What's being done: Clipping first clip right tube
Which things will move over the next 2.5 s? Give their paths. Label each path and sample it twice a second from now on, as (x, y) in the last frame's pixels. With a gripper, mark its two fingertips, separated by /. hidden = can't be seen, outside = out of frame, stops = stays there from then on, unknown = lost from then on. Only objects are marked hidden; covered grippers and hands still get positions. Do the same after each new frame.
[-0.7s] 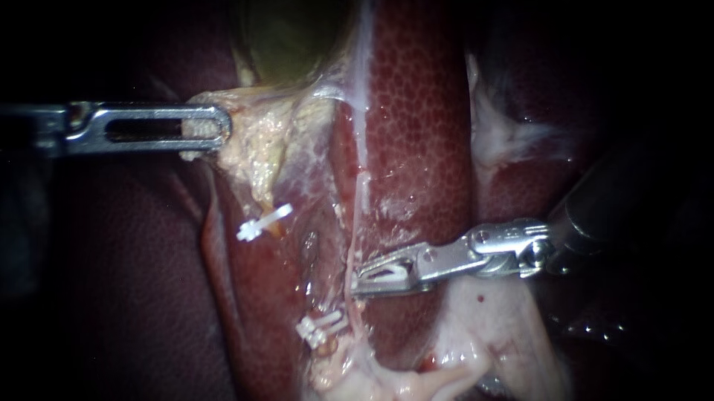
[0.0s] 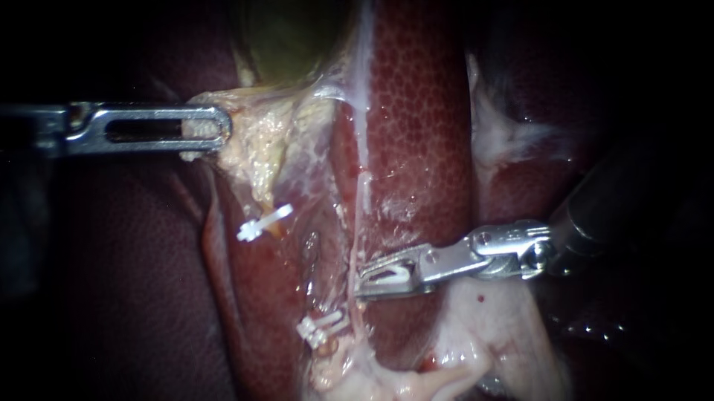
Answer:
white surgical clip: (388, 275) (411, 272) (421, 274) (398, 288) (379, 297) (368, 301)
right gripper: (361, 270)/(357, 295) (380, 262)/(382, 296) (387, 259)/(393, 304) (362, 272)/(370, 319) (343, 282)/(351, 328) (333, 287)/(342, 332)

